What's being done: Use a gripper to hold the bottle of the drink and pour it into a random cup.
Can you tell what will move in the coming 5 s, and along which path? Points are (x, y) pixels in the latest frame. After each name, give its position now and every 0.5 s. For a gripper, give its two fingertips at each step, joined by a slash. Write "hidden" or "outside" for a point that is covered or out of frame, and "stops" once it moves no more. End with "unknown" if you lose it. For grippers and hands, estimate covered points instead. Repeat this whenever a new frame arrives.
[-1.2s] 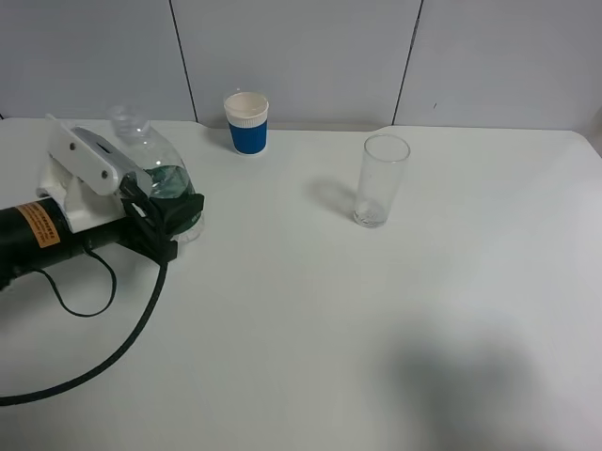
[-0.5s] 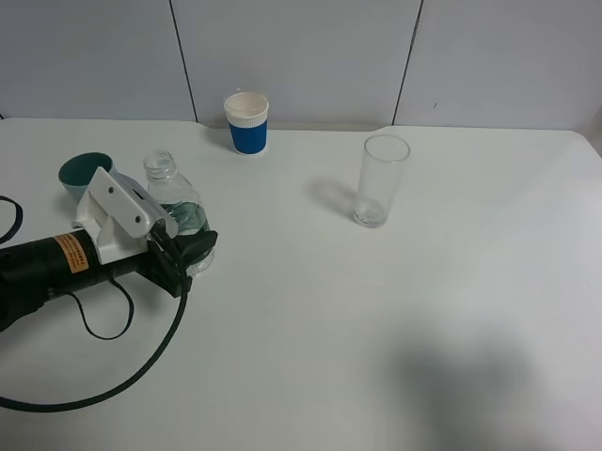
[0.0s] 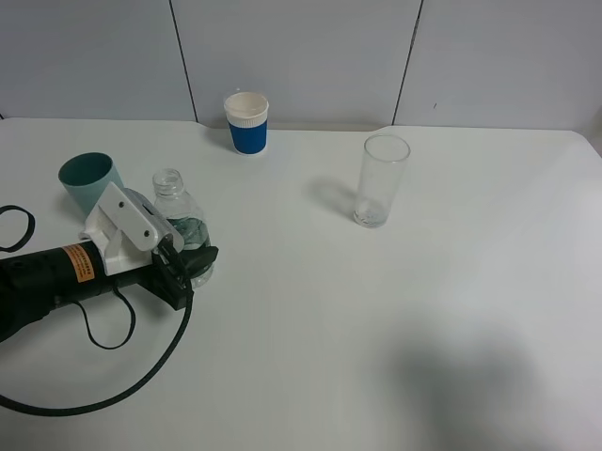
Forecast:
black two-finger gripper: (218, 250)/(180, 224) (217, 250)/(179, 223) (222, 255)/(176, 220) (223, 260)/(170, 218) (211, 262)/(155, 219) (198, 264)/(139, 221) (179, 262)/(118, 222) (157, 241)/(91, 200) outside outside outside

